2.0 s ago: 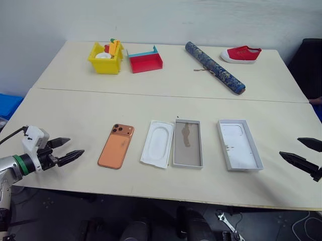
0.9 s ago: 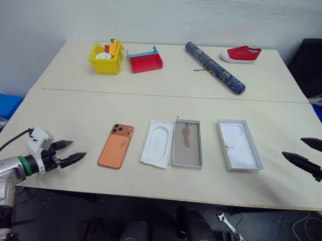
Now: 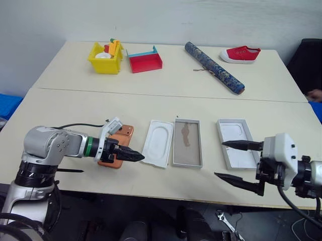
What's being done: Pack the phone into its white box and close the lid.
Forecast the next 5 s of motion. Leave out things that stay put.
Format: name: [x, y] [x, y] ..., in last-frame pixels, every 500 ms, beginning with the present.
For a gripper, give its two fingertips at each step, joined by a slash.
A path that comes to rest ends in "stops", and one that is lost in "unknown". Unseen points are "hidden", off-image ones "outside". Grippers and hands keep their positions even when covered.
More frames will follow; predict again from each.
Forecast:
white insert tray: [157, 144] [158, 143] [162, 143] [153, 139] [144, 135] [139, 134] [160, 141] [182, 147] [191, 151] [192, 153] [192, 154]
box base with grey interior: [188, 144] [188, 144] [190, 143] [193, 143] [197, 142] [201, 144] [194, 153] [193, 157] stops
left gripper: [142, 156]/[145, 158] [152, 152]/[156, 152] [155, 151]/[159, 150] [144, 148]/[148, 148] [134, 146]/[136, 145] [126, 147]/[128, 146] [146, 153]/[147, 153] [167, 158]/[169, 157] [178, 160]/[180, 160] [181, 161]/[183, 161] [183, 162]/[188, 162]
right gripper: [221, 144]/[214, 173] [212, 146]/[205, 176] [213, 147]/[205, 176] [207, 152]/[202, 174] [201, 157]/[198, 171] [197, 163]/[196, 167] [191, 174]/[190, 178] [198, 168]/[193, 194] [222, 157]/[214, 187] [229, 154]/[219, 183] [226, 151]/[216, 180]

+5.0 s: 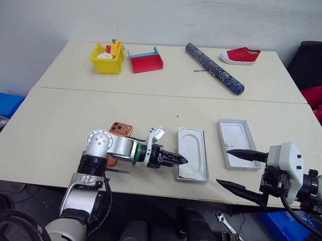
orange phone: [112, 145] [112, 145] [112, 145] [112, 145] [112, 145] [112, 145] [113, 146] [114, 147] [121, 148] [123, 147] [124, 147]
left gripper: [183, 162]/[188, 162] [179, 157]/[186, 155] [161, 137]/[160, 160] [165, 133]/[165, 157] [164, 132]/[165, 156] [157, 132]/[160, 152] [137, 142]/[141, 154] [116, 152]/[122, 156] [111, 160]/[117, 159] [113, 157]/[121, 156] [116, 155]/[125, 154]
right gripper: [226, 151]/[216, 180] [222, 150]/[212, 178] [199, 143]/[195, 153] [192, 146]/[192, 148] [199, 149]/[199, 151] [188, 148]/[188, 150] [168, 150]/[168, 152] [148, 151]/[147, 153] [135, 152]/[135, 154] [136, 152]/[136, 154] [138, 151]/[137, 153]

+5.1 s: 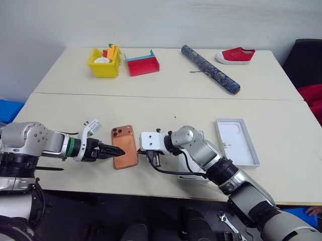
orange phone: [124, 147] [126, 145] [130, 143] [130, 141] [128, 141] [126, 142] [128, 141] [129, 139] [122, 137] [122, 137] [127, 135]
white box lid with phone picture: [237, 143] [238, 143] [242, 145] [240, 144] [236, 142] [235, 142] [238, 143] [239, 143] [233, 141] stops
left gripper: [116, 155]/[126, 153] [118, 155]/[127, 150] [122, 154]/[130, 146] [122, 153]/[129, 144] [118, 153]/[126, 145] [112, 153]/[122, 146] [119, 151]/[128, 144] [122, 150]/[130, 141] [123, 148]/[133, 138] [123, 149]/[129, 141] [129, 149]/[132, 147]
right gripper: [138, 151]/[137, 153] [141, 148]/[140, 150] [144, 146]/[144, 148] [144, 144]/[144, 146] [142, 144]/[141, 146] [139, 145]/[139, 147] [141, 144]/[141, 146] [142, 144]/[142, 146] [136, 148]/[136, 150] [135, 146]/[135, 149] [145, 143]/[144, 148]

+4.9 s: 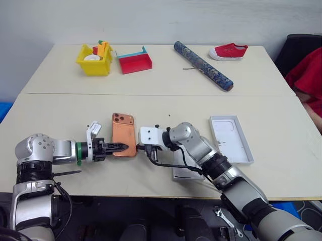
orange phone: [124, 135] [141, 133] [183, 147] [199, 155] [197, 155] [195, 153] [194, 151] [194, 153] [198, 154] [195, 155] [198, 155]
white insert tray: [188, 154] [194, 155] [196, 156] [197, 156] [198, 156] [198, 156] [198, 156] [198, 156] [197, 156] [195, 155] [198, 156]
box base with grey interior: [188, 155] [194, 156] [196, 157] [197, 157] [198, 158] [198, 157] [198, 157] [198, 157] [197, 157] [195, 156] [198, 157]
white box lid with phone picture: [231, 140] [241, 144] [242, 145] [243, 145] [245, 147] [245, 147] [245, 147] [244, 146] [243, 146] [239, 144] [242, 145]
left gripper: [126, 149]/[129, 147] [142, 150]/[145, 148] [184, 163]/[187, 162] [201, 170]/[204, 169] [201, 168]/[206, 167] [200, 166]/[212, 164] [199, 163]/[209, 163] [196, 168]/[207, 171] [189, 168]/[201, 171] [180, 153]/[188, 152] [165, 131]/[164, 154]
right gripper: [136, 146]/[136, 148] [179, 133]/[176, 147] [220, 146]/[211, 172] [229, 149]/[217, 173] [232, 147]/[219, 171] [232, 145]/[218, 169] [231, 143]/[217, 166] [230, 143]/[216, 166] [230, 142]/[216, 164] [231, 143]/[216, 163] [242, 142]/[220, 148]

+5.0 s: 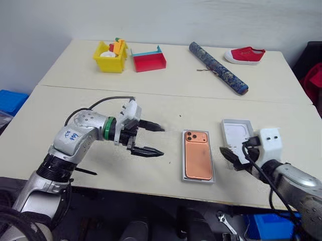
white box lid with phone picture: [242, 145] [242, 145] [212, 130] [177, 129] [171, 135] [178, 141] [184, 148] [195, 153] [201, 155] stops
left gripper: [165, 131]/[164, 154] [165, 124]/[165, 149] [160, 127]/[160, 150] [154, 127]/[155, 149] [158, 131]/[159, 149] [167, 137]/[168, 148] [177, 143]/[177, 147] [187, 143]/[187, 145] [184, 139]/[184, 141] [184, 145]/[184, 147] [184, 147]/[184, 149]
right gripper: [242, 142]/[220, 148] [226, 145]/[222, 148] [206, 134]/[203, 133] [176, 130]/[173, 128] [173, 134]/[170, 132] [182, 143]/[179, 140] [190, 151]/[188, 148] [216, 166]/[209, 175] [221, 178]/[215, 191] [213, 182]/[210, 188] [207, 180]/[206, 181]

